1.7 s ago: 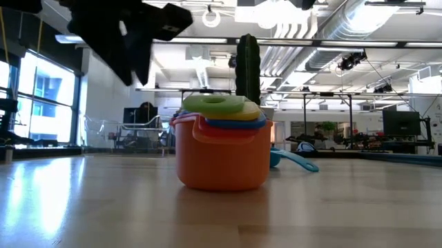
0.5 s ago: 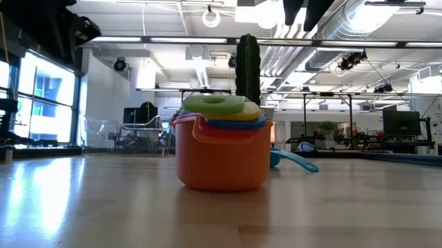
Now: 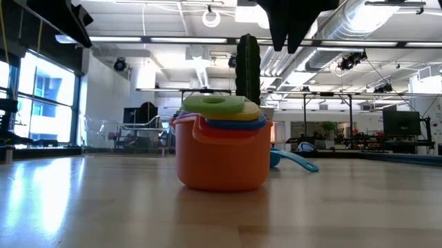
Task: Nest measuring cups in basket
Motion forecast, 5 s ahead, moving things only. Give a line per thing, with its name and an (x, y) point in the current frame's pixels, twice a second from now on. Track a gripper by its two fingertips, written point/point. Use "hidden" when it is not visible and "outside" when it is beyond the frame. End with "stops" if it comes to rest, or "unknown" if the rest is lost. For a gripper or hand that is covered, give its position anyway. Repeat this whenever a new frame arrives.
teal measuring cup: (282, 158) (282, 158) (282, 158) (282, 158) (282, 158) (282, 158) (279, 157) (265, 104) (242, 62) (218, 25) (222, 50)
robot's left gripper: (91, 47)/(87, 45) (93, 52)/(91, 50) (95, 56)/(94, 54) stops
robot's right gripper: (279, 51)/(291, 53) (304, 76)/(314, 75) (286, 80)/(298, 87) (255, 84)/(266, 92) (246, 129)/(257, 132) (247, 155)/(257, 155) (252, 160)/(253, 160) (243, 119)/(243, 119) (221, 10)/(221, 10) (185, 27)/(185, 27) (197, 77)/(197, 77)

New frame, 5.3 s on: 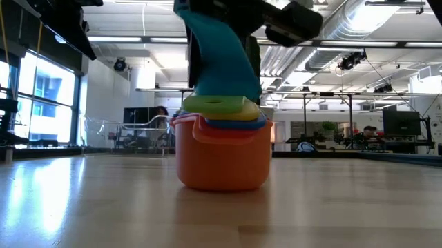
teal measuring cup: (224, 63) (223, 67) (214, 91) (209, 102) stops
robot's right gripper: (194, 88)/(196, 89) (194, 91)/(197, 92) (187, 89)/(205, 95) (217, 72)/(234, 77) (278, 57)/(284, 59) (266, 44)/(269, 45) (326, 48)/(328, 48) (397, 48)/(400, 49) (440, 63)/outside outside outside

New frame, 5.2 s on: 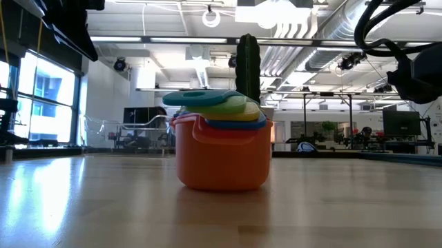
purple measuring cup: hidden hidden (430, 70) (366, 4) (271, 15) (216, 35) (215, 50) (230, 57) (255, 80) (273, 101) (273, 101)
robot's left gripper: (97, 60)/(97, 59) (97, 60)/(97, 59) (97, 61)/(97, 59) (93, 60)/(93, 58) (93, 60)/(92, 58) (93, 60)/(92, 58) (91, 60)/(90, 57) (91, 60)/(90, 57) (91, 60)/(90, 57) (83, 57)/(81, 54) (70, 48)/(66, 42)
robot's right gripper: outside outside (407, 63)/(407, 63) outside (213, 15)/(213, 15) (178, 41)/(178, 41) (197, 52)/(197, 52) (197, 72)/(197, 72) (193, 72)/(202, 73) (195, 74)/(207, 76) (233, 59)/(246, 61)

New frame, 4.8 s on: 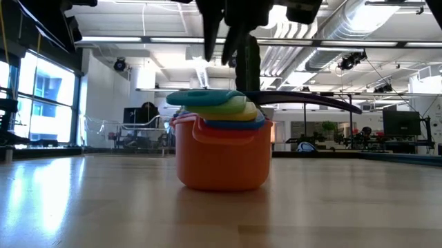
teal measuring cup: (211, 102) (211, 102) (211, 102) (211, 102) (211, 102) (209, 103) (203, 103) stops
purple measuring cup: (273, 101) (273, 101) (273, 101) (272, 100) (261, 98) (221, 95) (201, 96) (197, 97) stops
green measuring cup: (218, 112) (218, 112) (218, 112) (218, 112) (218, 112) (217, 112) (212, 112) (208, 112) (206, 112) stops
yellow measuring cup: (227, 119) (227, 119) (227, 119) (227, 119) (227, 119) (225, 119) (218, 119) (214, 119) (210, 120) (206, 120) (205, 120)
blue measuring cup: (225, 130) (225, 130) (225, 130) (225, 130) (225, 130) (224, 130) (220, 130) (216, 130) (212, 130) (209, 130) (208, 130)
red measuring cup: (222, 140) (222, 140) (222, 140) (222, 140) (222, 140) (222, 140) (220, 140) (217, 140) (214, 139) (211, 139) (210, 139)
robot's left gripper: (73, 52)/(70, 47) (74, 40)/(69, 33) (87, 43)/(79, 35) (100, 82)/(90, 76) (119, 106)/(108, 99) (130, 117)/(117, 108) (152, 108)/(138, 96) (152, 109)/(138, 97) (137, 99)/(123, 89) (126, 18)/(116, 6) (124, 32)/(119, 24)
robot's right gripper: (208, 62)/(220, 64) (269, 55)/(283, 56) (323, 62)/(340, 62) (323, 111)/(339, 111) (316, 129)/(335, 129) (260, 123)/(281, 127) (262, 124)/(285, 127) (230, 134)/(252, 138) (244, 107)/(266, 110) (278, 39)/(295, 40) (253, 23)/(264, 25)

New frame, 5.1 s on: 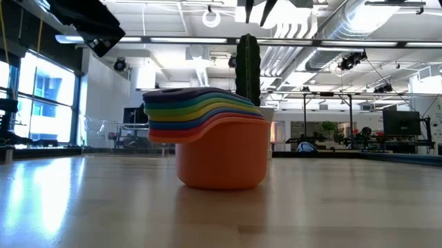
robot's left gripper: (123, 34)/(119, 26) (113, 15)/(109, 8) (98, 36)/(93, 29) (94, 45)/(88, 38) (77, 45)/(68, 40) (77, 51)/(68, 45) stops
robot's right gripper: (250, 23)/(261, 26) (248, 28)/(258, 31) (249, 25)/(260, 27) (238, 16)/(250, 19) outside outside outside outside outside outside (263, 7)/(275, 11)

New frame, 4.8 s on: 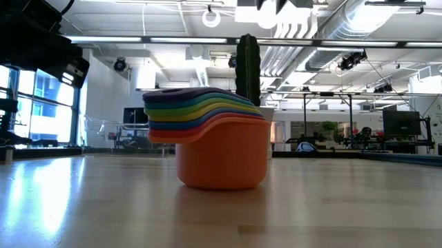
robot's left gripper: (78, 51)/(68, 45) (78, 51)/(68, 45) (77, 51)/(69, 44) (87, 54)/(83, 44) (101, 55)/(99, 46) (105, 49)/(104, 40) (106, 49)/(104, 40) (105, 49)/(104, 40) (108, 32)/(106, 23) (108, 7)/outside outside
robot's right gripper: (261, 11)/(275, 15) outside outside outside outside (344, 34)/(346, 37) (348, 40)/(346, 46) (363, 40)/(359, 47) (360, 49)/(355, 55) stops

